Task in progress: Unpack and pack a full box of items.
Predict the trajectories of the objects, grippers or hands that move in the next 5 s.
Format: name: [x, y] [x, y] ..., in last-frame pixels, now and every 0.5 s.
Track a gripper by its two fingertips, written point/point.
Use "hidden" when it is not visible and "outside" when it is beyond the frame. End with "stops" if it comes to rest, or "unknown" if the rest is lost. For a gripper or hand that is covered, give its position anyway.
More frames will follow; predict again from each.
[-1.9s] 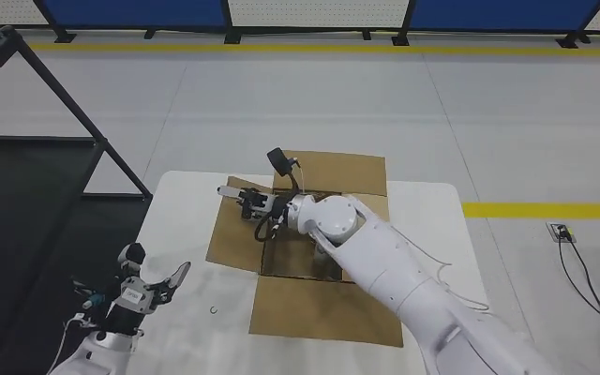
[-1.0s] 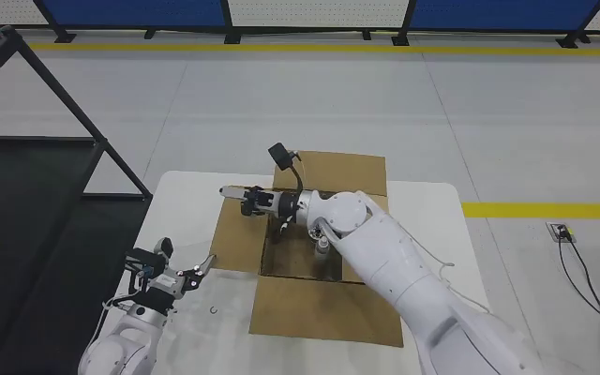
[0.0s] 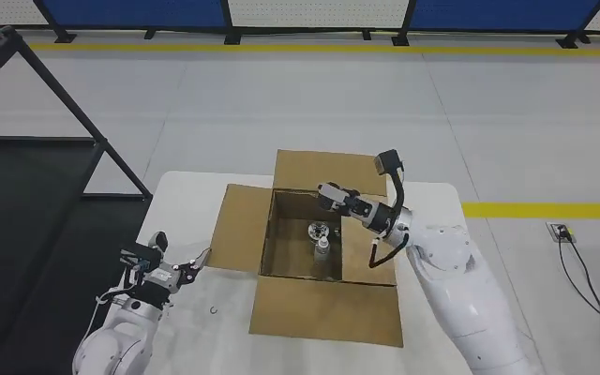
robot's left gripper: [157, 232]/[212, 250] [131, 202]/[203, 227] [252, 195]/[304, 244] [308, 209]/[354, 250] [319, 225]/[360, 247] [324, 232]/[358, 233] [341, 238]/[370, 232] [352, 229]/[381, 229] [390, 228]/[432, 245] [395, 230]/[442, 256] [413, 238]/[461, 257]
robot's right gripper: [321, 187]/[322, 192] [350, 193]/[342, 200] [405, 205]/[389, 205] [423, 217]/[408, 215] [413, 218]/[402, 217] [416, 216]/[405, 217] [430, 222]/[414, 221] [439, 247]/[418, 233] [479, 275]/[442, 250] [489, 275]/[451, 252] [533, 289]/[480, 258]

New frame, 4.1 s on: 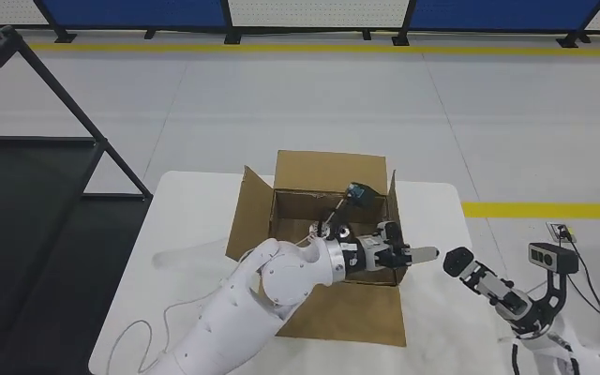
cardboard box: [329, 241] [330, 241] [331, 241] [331, 241] [331, 241] [331, 241] [331, 241] [331, 241] [330, 241] [325, 240] [316, 238]
small white bottle: hidden hidden hidden hidden hidden hidden hidden [323, 248] [323, 248] [320, 248] [310, 247]
robot's left gripper: [395, 230]/[440, 253] [395, 231]/[441, 255] [416, 241]/[465, 259] [413, 253]/[464, 266] [415, 231]/[464, 241] [346, 217]/[386, 232] [276, 241]/[301, 250] [244, 243]/[267, 247] [235, 246]/[258, 249] [233, 245]/[254, 248] [218, 246]/[237, 247]
robot's right gripper: [485, 278]/[447, 253] [489, 276]/[451, 252] [548, 293]/[490, 260] [582, 306]/[513, 265] [553, 296]/[492, 261] [506, 286]/[460, 252] [429, 245]/[425, 238] [422, 228]/[426, 236] [405, 222]/[416, 236] [386, 223]/[400, 236] [375, 219]/[390, 231]

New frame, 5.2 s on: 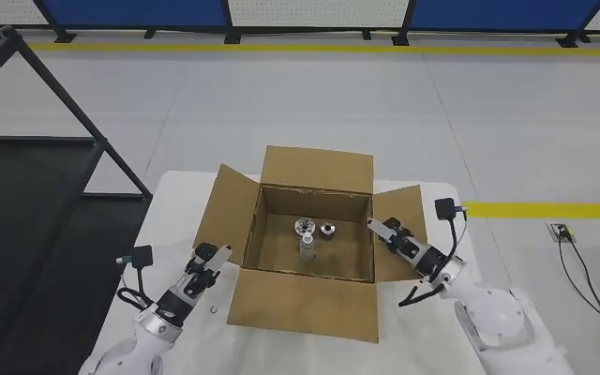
small white bottle: [307, 247] [307, 247] [307, 247] [307, 247] [307, 247] [306, 247] [304, 243] [331, 211] [414, 183] [478, 208] [475, 226]
robot's left gripper: [211, 247]/[228, 248] [202, 253]/[214, 255] [202, 254]/[213, 258] [202, 254]/[212, 259] [203, 254]/[213, 259] [201, 255]/[210, 259] [201, 255]/[211, 259] [207, 253]/[217, 257] [207, 248]/[219, 256] [199, 248]/[210, 255] [206, 246]/[220, 253]
robot's right gripper: [369, 222]/[384, 225] [298, 244]/[334, 230] [285, 245]/[330, 224] [295, 238]/[319, 227] [285, 251]/[327, 231] [284, 256]/[330, 235] [291, 242]/[308, 235] [307, 211]/[318, 208] [428, 168]/[438, 170] [484, 197]/[493, 203] [477, 216]/[486, 222]

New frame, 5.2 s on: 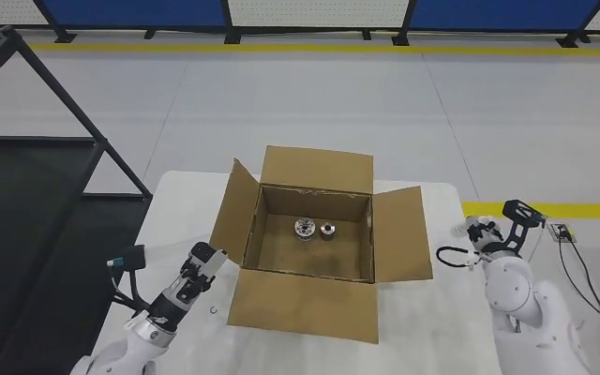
small white bottle: [472, 226] [467, 232] [461, 238] [457, 242] stops
robot's left gripper: [209, 246]/[223, 253] [209, 245]/[223, 253] [210, 247]/[225, 255] [207, 249]/[221, 258] [193, 257]/[202, 266] [180, 269]/[185, 281] [174, 275]/[176, 288] [170, 276]/[170, 289] stops
robot's right gripper: [472, 217]/[481, 222] [463, 228]/[474, 231] [453, 232]/[465, 234] [437, 228]/[488, 239] [400, 222]/[464, 211] [306, 254]/[360, 225] [293, 233]/[343, 214] [312, 230]/[354, 213] [316, 229]/[347, 218] [316, 230]/[341, 222] [321, 227]/[330, 224]

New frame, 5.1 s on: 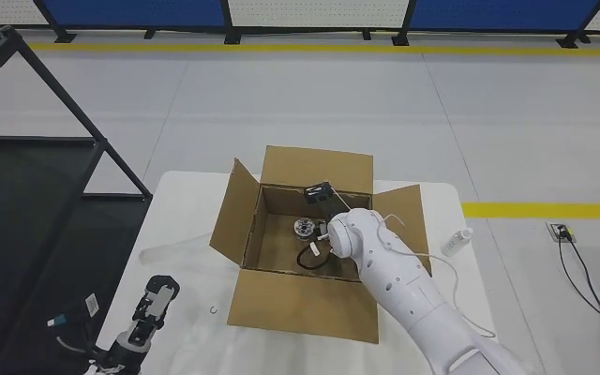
small metal cylinder: [324, 230] [380, 234] [436, 239] [475, 248] [457, 270] [454, 273] stops
robot's left gripper: [166, 277]/[168, 288] [179, 266]/[184, 278] [187, 255]/[193, 267] [186, 249]/[191, 259] [188, 250]/[195, 260] [188, 254]/[196, 264] [188, 253]/[195, 263] [184, 253]/[191, 263] [164, 272]/[164, 285] [161, 283]/[158, 298] [157, 285]/[152, 299]
robot's right gripper: [319, 226]/[328, 223] [317, 231]/[328, 226] [413, 212]/[428, 211] [475, 247]/[488, 249] [453, 262]/[465, 264] [450, 268]/[462, 269] [440, 270]/[469, 270] [429, 228]/[493, 230] [329, 251]/[388, 224] [284, 237]/[336, 221] [279, 227]/[328, 217]

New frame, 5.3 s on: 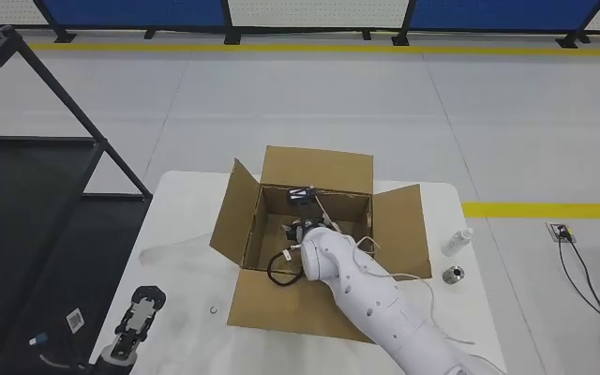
round metal hub with holes: [302, 229] [298, 224] [293, 219] [325, 224] [417, 253] [476, 282] [459, 299] [454, 300] stops
robot's left gripper: [153, 287]/[146, 301] [150, 287]/[143, 301] [152, 282]/[147, 295] [169, 268]/[168, 280] [183, 250]/[184, 260] [185, 244]/[187, 252] stops
robot's right gripper: [280, 227]/[328, 219] [285, 227]/[321, 222] [282, 218]/[301, 214] [309, 228]/[332, 221] [441, 228]/[466, 231] [464, 276]/[485, 282] [450, 294]/[471, 297] [444, 294]/[465, 296] [444, 295]/[466, 298] [436, 295]/[477, 299] [427, 271]/[474, 272]

